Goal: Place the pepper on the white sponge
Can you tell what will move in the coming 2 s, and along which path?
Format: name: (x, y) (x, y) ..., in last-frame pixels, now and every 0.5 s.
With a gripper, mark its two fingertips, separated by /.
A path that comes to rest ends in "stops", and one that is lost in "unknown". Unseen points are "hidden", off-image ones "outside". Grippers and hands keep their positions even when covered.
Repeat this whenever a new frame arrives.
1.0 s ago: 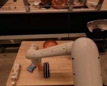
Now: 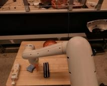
red chili pepper: (37, 67) (36, 67) (35, 67) stops
robot gripper: (35, 66)/(38, 65) (34, 66)/(37, 65) (34, 66)/(37, 65) (33, 66)/(37, 65) (33, 66)/(37, 65)

